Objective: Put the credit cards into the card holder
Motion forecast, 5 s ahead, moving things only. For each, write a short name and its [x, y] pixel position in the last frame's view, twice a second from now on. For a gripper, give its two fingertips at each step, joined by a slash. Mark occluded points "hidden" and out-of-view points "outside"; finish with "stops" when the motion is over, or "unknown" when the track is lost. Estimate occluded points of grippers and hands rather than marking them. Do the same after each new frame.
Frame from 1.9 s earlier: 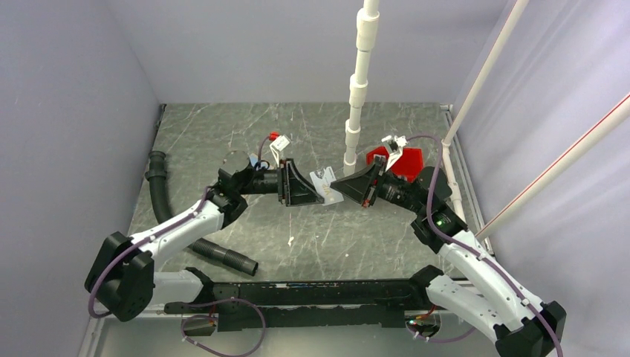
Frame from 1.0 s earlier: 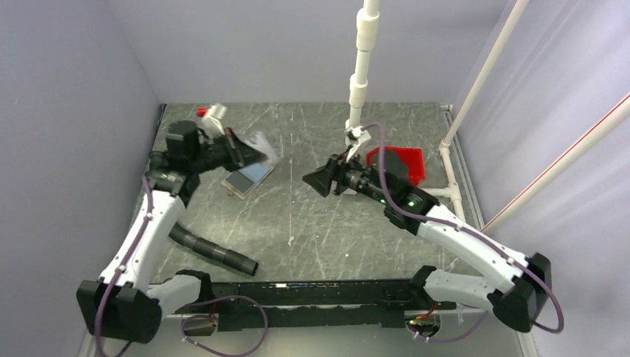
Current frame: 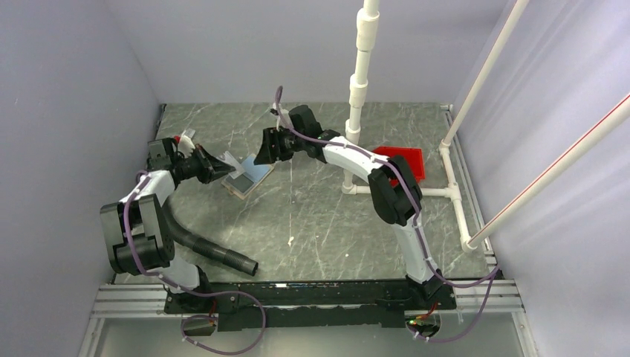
silver credit card: [231, 165] [231, 153] [232, 146] [233, 143] [232, 143] [226, 160] [231, 172] [239, 178] stops
robot's left gripper: [234, 168]/[234, 168] [235, 155]/[235, 155] [233, 157]/[233, 149] [229, 149]/[229, 147] [227, 148]/[227, 147] [220, 155]/[220, 155] [223, 173]/[223, 173] [233, 177]/[233, 177] stops
robot's right gripper: [254, 163]/[265, 161] [240, 156]/[245, 156] [245, 152]/[245, 152] [244, 149]/[244, 149] [242, 150]/[242, 150] [239, 155]/[247, 154] [254, 162]/[254, 162] [260, 166]/[260, 166] stops

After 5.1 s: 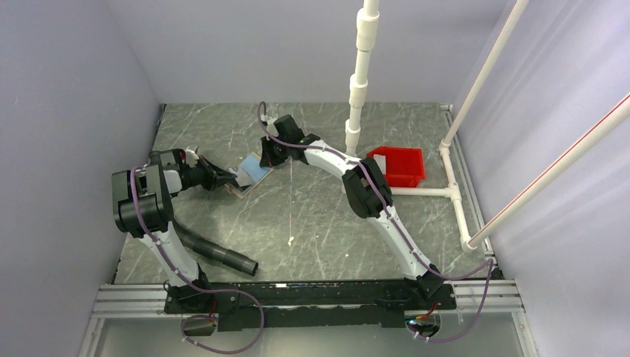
silver credit card: [241, 178] [242, 178] [243, 177] [245, 174] [248, 171] [250, 170] [252, 168] stops
robot's left gripper: [236, 175]/[236, 175] [236, 178]/[236, 178] [237, 176]/[237, 176] [239, 173]/[239, 173] [243, 173]/[243, 173] [244, 172]/[244, 172] [248, 171]/[248, 171] [250, 167]/[250, 167] [245, 176]/[251, 166] [247, 162]/[247, 162] [248, 169]/[248, 169]

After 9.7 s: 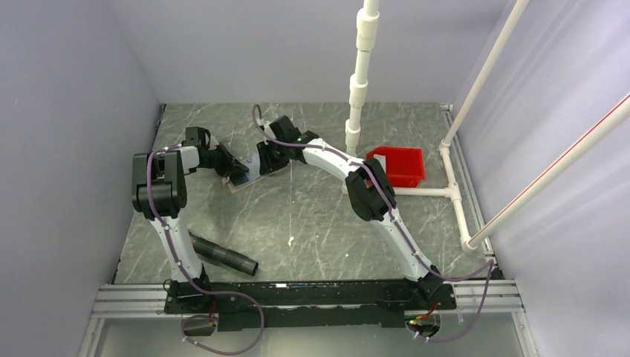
silver credit card: [254, 165] [253, 165] [252, 166] [252, 166] [252, 166] [252, 166] [250, 166] [245, 168] [240, 171] [234, 176] [232, 179]
robot's left gripper: [247, 169]/[247, 169] [247, 169]/[247, 169] [246, 171]/[246, 171] [246, 171]/[246, 171] [246, 171]/[246, 171] [246, 171]/[246, 171] [246, 171]/[246, 171] [242, 173]/[244, 170] [207, 173]/[212, 166] [213, 174]/[219, 166] [220, 172]/[228, 163]
robot's right gripper: [261, 174]/[266, 171] [253, 170]/[257, 168] [248, 167]/[253, 165] [262, 166]/[270, 163] [260, 168]/[266, 167] [261, 172]/[267, 170] [257, 171]/[261, 170] [247, 170]/[252, 169] [237, 180]/[244, 178] [233, 183]/[244, 179] [242, 179]/[255, 173]

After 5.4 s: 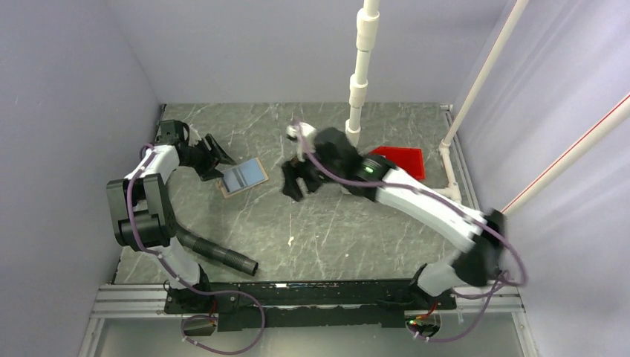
orange credit card: hidden hidden hidden hidden hidden hidden hidden [378, 158] [386, 156] [376, 178] [346, 186]
red plastic bin: [396, 166] [396, 166] [396, 166] [395, 168] [392, 167] [389, 166] [387, 166] [383, 165] stops
robot's left gripper: [224, 174]/[235, 162] [233, 167]/[246, 158] [236, 168]/[248, 159] [237, 168]/[249, 160] [238, 169]/[250, 160] [238, 169]/[250, 160] [238, 169]/[250, 160] [238, 169]/[250, 160] [239, 168]/[251, 160] [245, 168]/[256, 160] [300, 171]/[302, 175]
robot's right gripper: [284, 190]/[301, 175] [383, 173]/[404, 176] [379, 157]/[399, 164] [370, 163]/[388, 170] [372, 160]/[383, 166] [374, 161]/[379, 164] [376, 160]/[378, 161] [380, 156]/[380, 156] [398, 147]/[398, 148] [396, 172]/[396, 173] [343, 185]/[343, 184]

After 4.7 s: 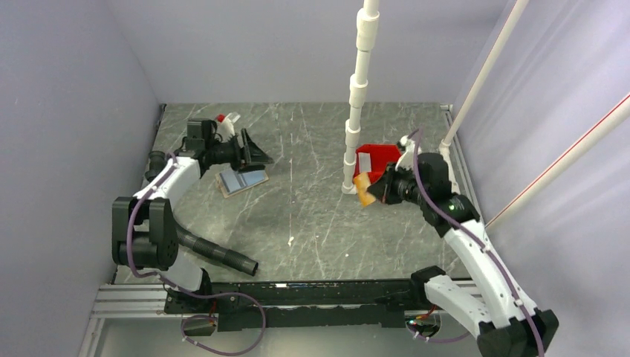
orange credit card: [364, 189] [333, 183] [321, 180] [320, 179] [314, 174] [307, 171] [271, 132] [236, 152] [240, 160] [247, 167] [250, 172]
robot's left gripper: [265, 166]/[273, 160] [311, 170]/[310, 175] [314, 170]/[314, 175] [310, 165]/[309, 171] [306, 162]/[306, 162] [302, 156]/[302, 156] [210, 142]/[224, 130] [193, 189]/[210, 171] [212, 191]/[227, 174] [218, 188]/[225, 181] [217, 189]/[225, 181]
robot's right gripper: [369, 188]/[369, 188] [333, 182]/[333, 182] [330, 181]/[330, 181] [326, 179]/[326, 179] [322, 183]/[323, 179] [319, 180]/[319, 180] [281, 144]/[282, 144] [242, 157]/[242, 157] [253, 161]/[253, 161] [256, 172]/[256, 172] [259, 175]/[259, 175]

